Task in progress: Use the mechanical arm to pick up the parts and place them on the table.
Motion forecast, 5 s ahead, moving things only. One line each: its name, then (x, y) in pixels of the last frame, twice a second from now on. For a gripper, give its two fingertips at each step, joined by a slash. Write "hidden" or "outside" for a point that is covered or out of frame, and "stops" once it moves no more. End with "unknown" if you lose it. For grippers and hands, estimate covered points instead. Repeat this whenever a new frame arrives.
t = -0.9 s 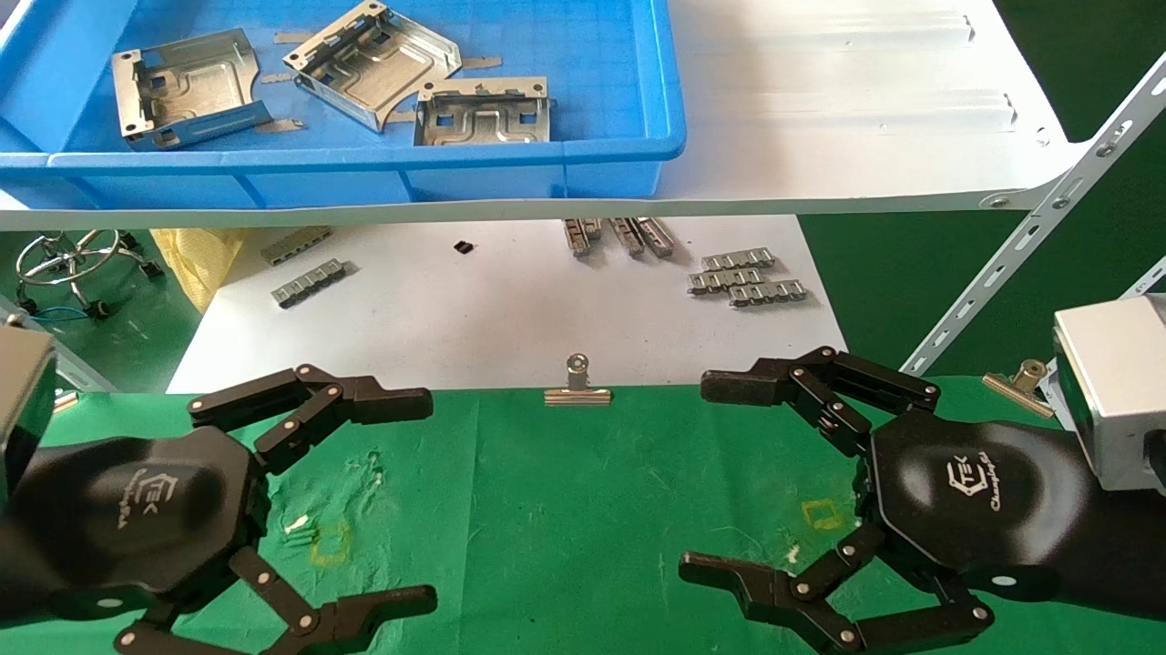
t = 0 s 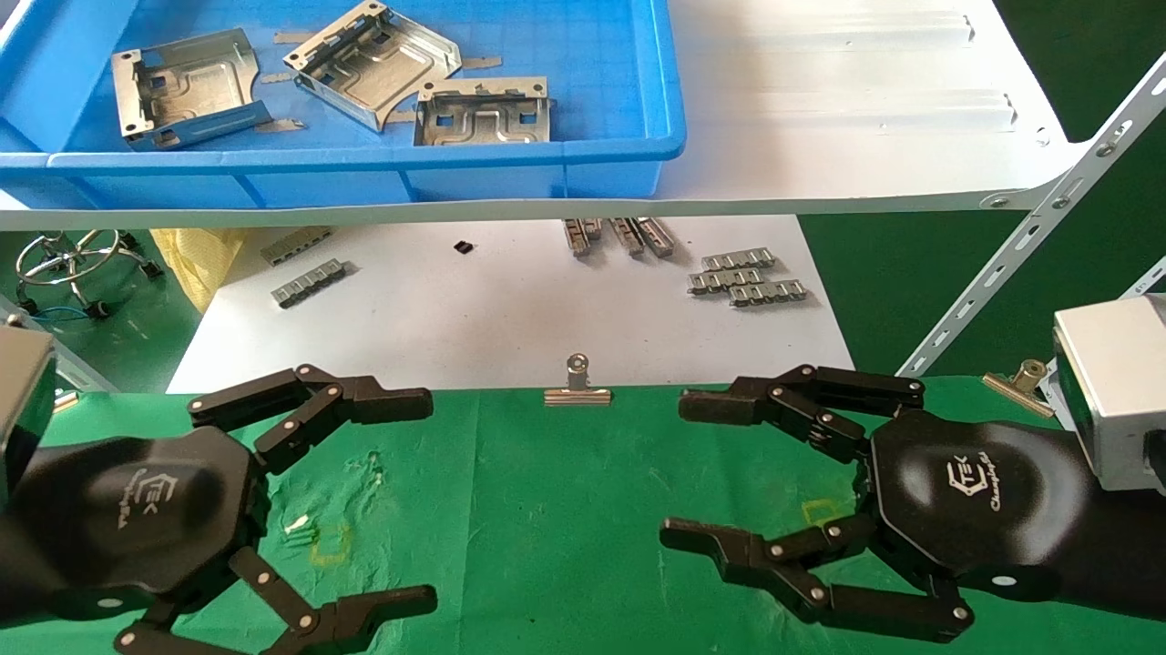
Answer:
stamped metal bracket: (373, 65) (373, 65) (373, 65) (373, 65) (373, 65) (373, 65) (415, 69) (456, 73) (454, 156) (387, 361) (329, 497)
robot's left gripper: (430, 574)/(426, 413) (431, 560)/(425, 398) (457, 202)/(421, 80) (443, 1)/outside (397, 51)/outside (361, 51)/(314, 7) (330, 25)/(308, 7) outside (439, 44)/(434, 28) (375, 277)/(374, 261) (327, 439)/(328, 426)
robot's right gripper: (676, 540)/(684, 404) (662, 496)/(666, 437) (660, 472)/(661, 458) (661, 469)/(661, 460) (661, 469)/(661, 460) (660, 472)/(661, 458) (662, 496)/(667, 436) (676, 541)/(684, 404) (690, 565)/(698, 389) stops

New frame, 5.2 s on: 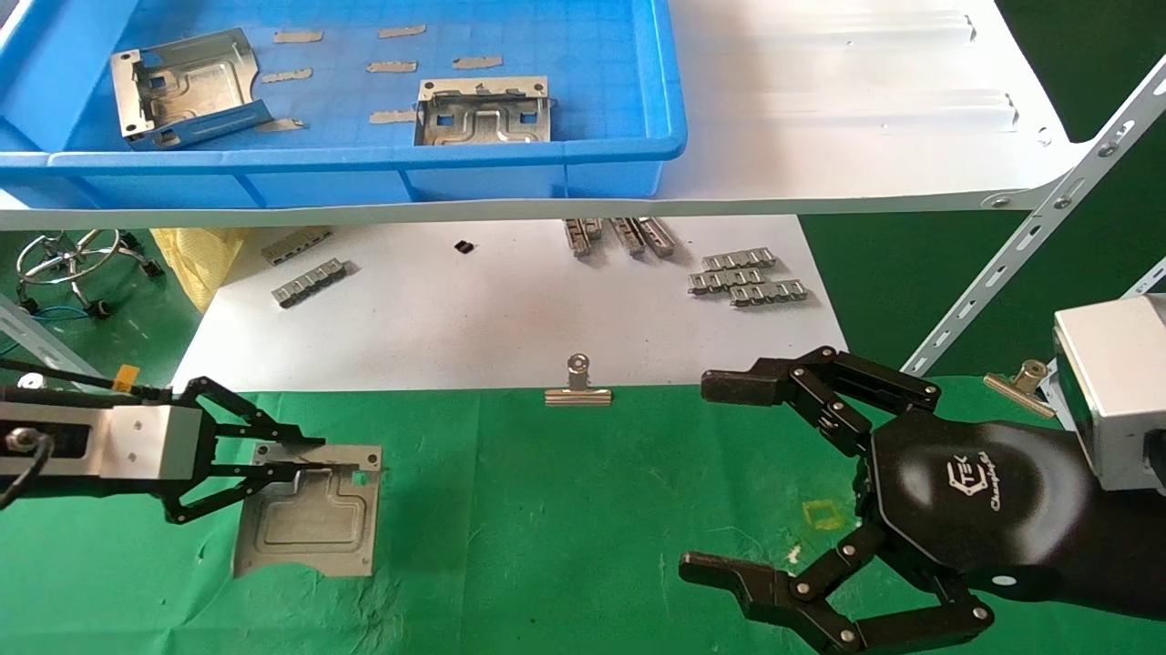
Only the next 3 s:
stamped metal bracket: (312, 509) (321, 535) stops
robot's left gripper: (321, 459)/(323, 447) (322, 487)/(324, 474) (340, 508)/(340, 473) (343, 530)/(336, 463) (368, 529)/(358, 439) (399, 522)/(388, 418) (419, 528)/(409, 407)

